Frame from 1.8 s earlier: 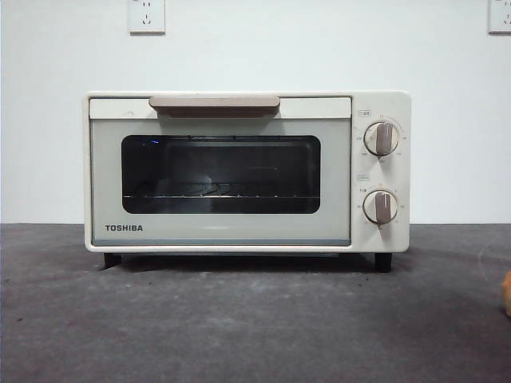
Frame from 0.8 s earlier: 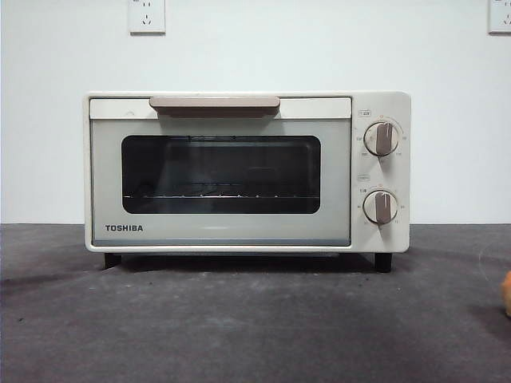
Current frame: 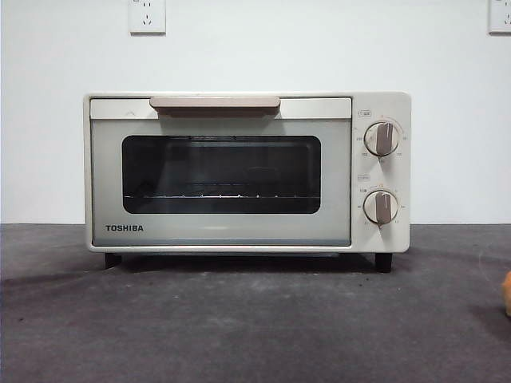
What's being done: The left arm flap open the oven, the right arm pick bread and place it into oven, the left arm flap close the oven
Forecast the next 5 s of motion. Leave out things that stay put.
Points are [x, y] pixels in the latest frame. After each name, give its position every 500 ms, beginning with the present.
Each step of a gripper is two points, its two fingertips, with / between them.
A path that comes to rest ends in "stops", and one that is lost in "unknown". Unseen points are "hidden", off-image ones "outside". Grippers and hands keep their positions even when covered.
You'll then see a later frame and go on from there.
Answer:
golden bread roll: [508, 294] [508, 294] [508, 294] [508, 294] [508, 294] hidden [500, 80] hidden hidden hidden hidden
oven door with glass window and brown handle: [220, 172] [220, 172] [220, 172] [220, 172] [220, 172] [220, 172] [220, 172] [220, 172] [220, 171] [219, 171] [214, 182]
left gripper: outside outside outside outside outside outside [113, 50]/[121, 43] [147, 72]/[155, 67] [186, 98]/[194, 96] [183, 105]/[190, 102] [165, 137]/[172, 132]

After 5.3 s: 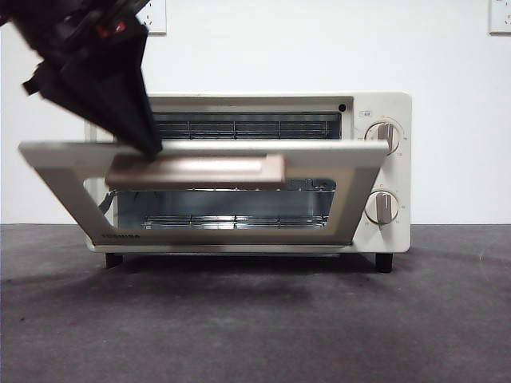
golden bread roll: hidden hidden [486, 7] [317, 84] [271, 145] [270, 157] [284, 170] [283, 177] [271, 184] stops
oven door with glass window and brown handle: [212, 191] [209, 267] stops
left gripper: [152, 157]/[160, 151] [142, 217]/[151, 211] [51, 40]/[61, 31] outside outside outside outside outside outside outside outside
right gripper: outside outside outside [295, 65]/[337, 89] [264, 121]/[291, 146] [266, 137]/[292, 158] [278, 150]/[304, 168] [270, 158]/[308, 181] [249, 129]/[314, 163] [295, 50]/[359, 82] [359, 0]/[413, 22]

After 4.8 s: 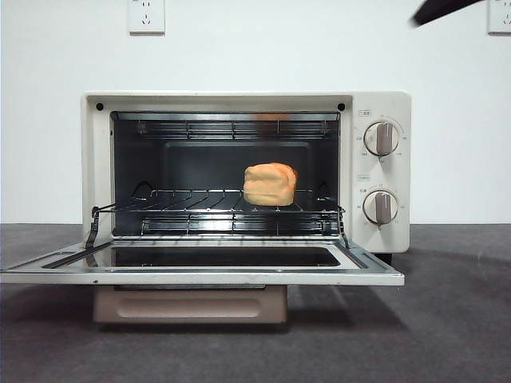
golden bread roll: [271, 184] [271, 184] [271, 184] [271, 184] [271, 177] [269, 170] [269, 174] stops
oven door with glass window and brown handle: [209, 269] [209, 269] [209, 269] [209, 269] [208, 236] [214, 183] [219, 171] stops
left gripper: outside [53, 140]/[61, 133] outside outside [34, 268]/[39, 260] [74, 175]/[76, 171] [94, 97]/[95, 93] outside outside outside outside

